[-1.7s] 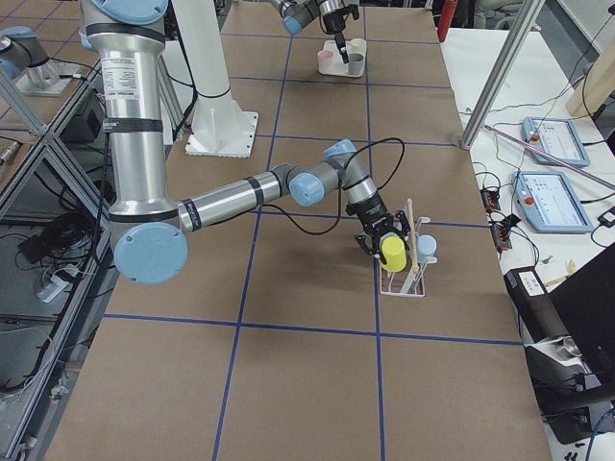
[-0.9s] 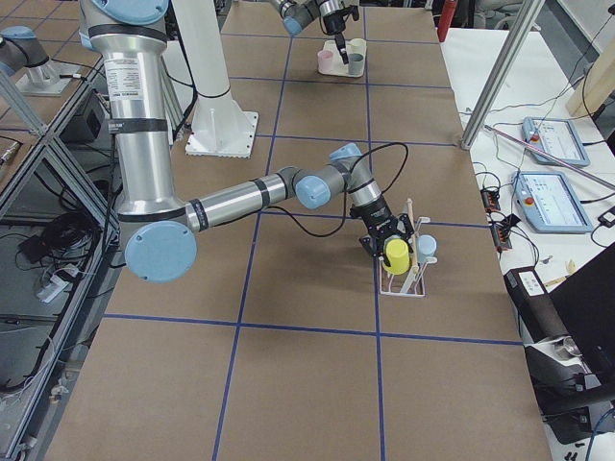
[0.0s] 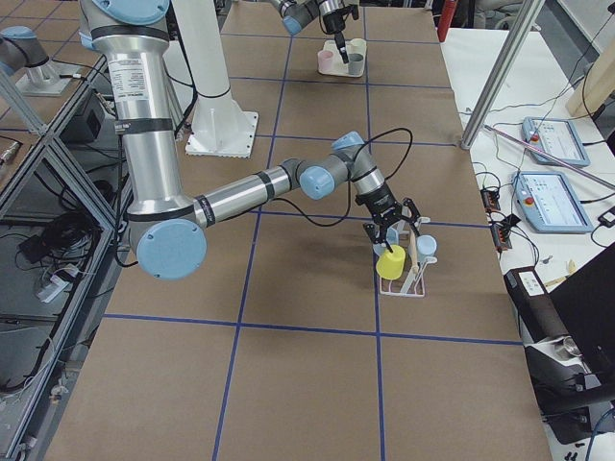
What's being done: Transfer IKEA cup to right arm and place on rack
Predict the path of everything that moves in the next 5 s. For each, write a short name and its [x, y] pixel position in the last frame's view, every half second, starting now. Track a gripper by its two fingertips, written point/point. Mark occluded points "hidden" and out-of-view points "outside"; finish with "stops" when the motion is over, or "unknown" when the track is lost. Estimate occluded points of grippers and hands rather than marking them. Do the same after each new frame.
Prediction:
robot's left gripper: [347, 65]/[346, 61] [346, 58]/[343, 57] [350, 42]/[343, 47] [346, 38]/[340, 46] [346, 42]/[341, 50] [344, 42]/[338, 49] [338, 45]/[333, 51] [333, 51]/[327, 57] [331, 55]/[329, 57] [330, 56]/[330, 56] [329, 50]/[329, 50]
robot's right gripper: [392, 252]/[417, 237] [377, 211]/[403, 199] [354, 161]/[374, 161] [338, 128]/[353, 136] [337, 118]/[351, 126] stops

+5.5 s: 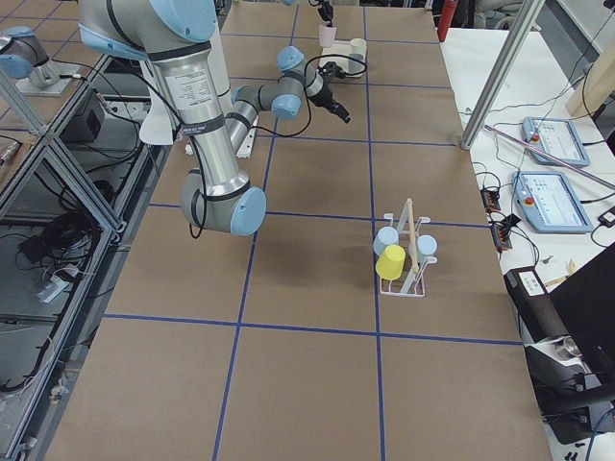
pink cup: [327, 36] [335, 30] [333, 39] [328, 48] [323, 57] [318, 65] [317, 67] stops
robot's left gripper: [332, 32]/[331, 32] [339, 30]/[339, 30] [334, 42]/[334, 41] [327, 55]/[327, 54] [322, 65]/[322, 64] [319, 68]/[320, 67] [318, 71]/[318, 70] [318, 73]/[318, 72] stops
robot's right gripper: [333, 112]/[348, 121] [318, 91]/[335, 100] [308, 83]/[327, 91] [306, 81]/[325, 88] [306, 79]/[325, 86] stops

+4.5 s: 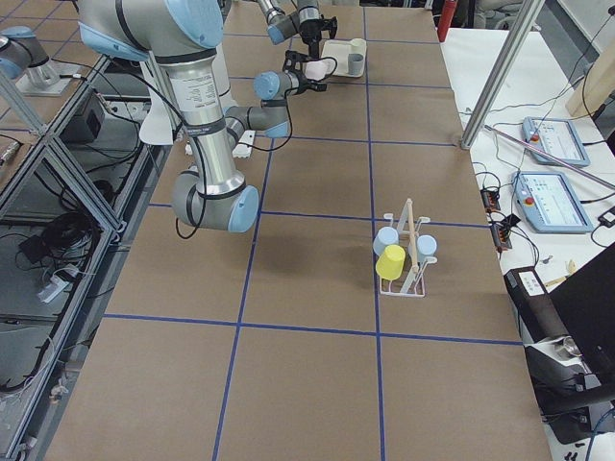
pink cup: [315, 70] [315, 70] [317, 72] [325, 77] [333, 82] [345, 95] [363, 118] [380, 141] [388, 161] [388, 177] [388, 191]
robot's left gripper: [317, 76]/[317, 75] [317, 76]/[317, 76] [317, 76]/[317, 75] [319, 75]/[319, 66] [324, 71]/[323, 62] stops
robot's right gripper: [306, 79]/[325, 85] [307, 78]/[324, 83] [308, 77]/[323, 81] [309, 77]/[323, 82] [318, 81]/[332, 85] [341, 100]/[355, 102] [360, 126]/[374, 126] [375, 150]/[393, 142] [385, 180]/[404, 167] [385, 196]/[403, 183] [384, 203]/[402, 190]

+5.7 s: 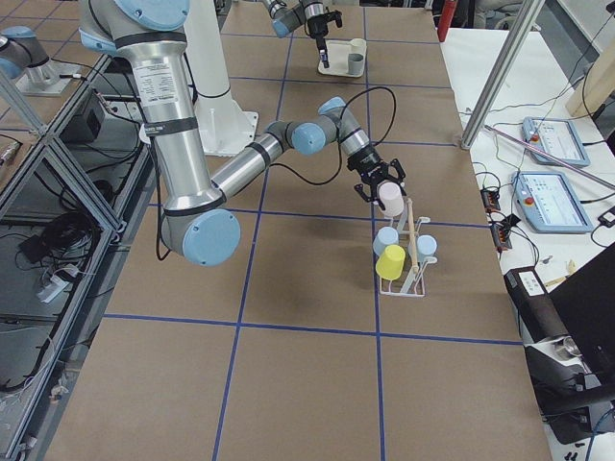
pink cup: [390, 199] [390, 203] [390, 207] [390, 209] [389, 210] [388, 214] [386, 219] [383, 225] stops
robot's left gripper: [327, 69]/[325, 64] [327, 69]/[325, 64] [327, 69]/[325, 64] [327, 70]/[325, 64] [327, 70]/[325, 64] [327, 70]/[325, 64] [327, 70]/[325, 64] [337, 58]/[332, 57] [355, 36]/[348, 42] [369, 21]/[362, 31] [375, 23]/[369, 33]
robot's right gripper: [386, 210]/[404, 197] [386, 215]/[404, 202] [386, 219]/[404, 207] [385, 220]/[403, 208] [384, 221]/[403, 210] [383, 222]/[403, 209] [386, 209]/[407, 196] [372, 176]/[392, 167] [359, 129]/[377, 128] [352, 95]/[366, 100] [346, 88]/[359, 96]

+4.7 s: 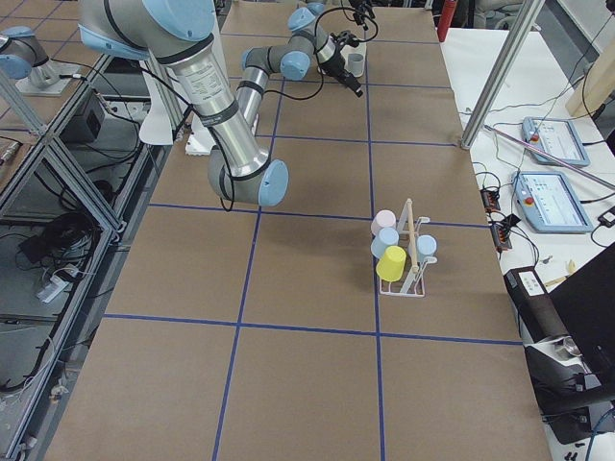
cream cup: [357, 49] [357, 49] [357, 49] [357, 49] [357, 49] [357, 49] [359, 36] [356, 36] [352, 36] [343, 47] [334, 59]
robot's left gripper: [373, 20]/[366, 31] [373, 24]/[368, 33] [366, 33]/[362, 40] [364, 39]/[361, 44] [363, 42]/[361, 45] [362, 43]/[362, 43] [366, 26]/[366, 26] [364, 17]/[364, 17] [355, 36]/[355, 36] [346, 54]/[346, 54] [335, 66]/[335, 65]
robot's right gripper: [349, 89]/[361, 96] [346, 88]/[358, 96] [345, 89]/[358, 97] [345, 92]/[358, 99] [345, 92]/[358, 100] [346, 93]/[358, 101] [348, 93]/[360, 101] [340, 95]/[353, 106] [331, 89]/[346, 99] [318, 84]/[336, 92] [315, 84]/[334, 90]

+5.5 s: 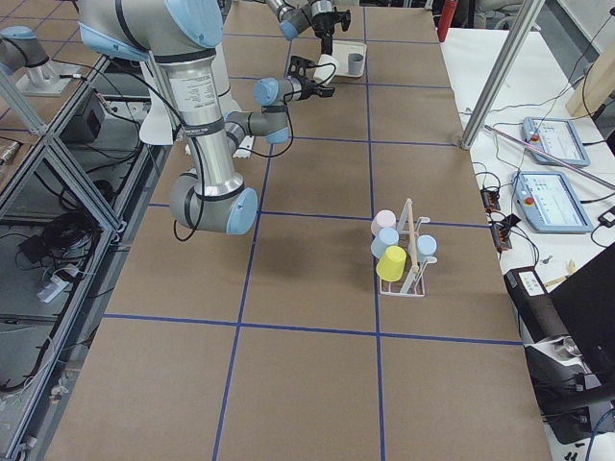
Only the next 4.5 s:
cream cup: [326, 69] [324, 72] [324, 74] [324, 74] [325, 75] [325, 75] [325, 75] [341, 89] [364, 109] [379, 121]
robot's right gripper: [315, 83]/[334, 90] [315, 83]/[333, 89] [314, 83]/[332, 89] [315, 82]/[331, 87] [316, 82]/[331, 87] [317, 81]/[331, 86] [317, 81]/[331, 86] [327, 87]/[340, 91] [355, 117]/[367, 119] [388, 138]/[403, 132]

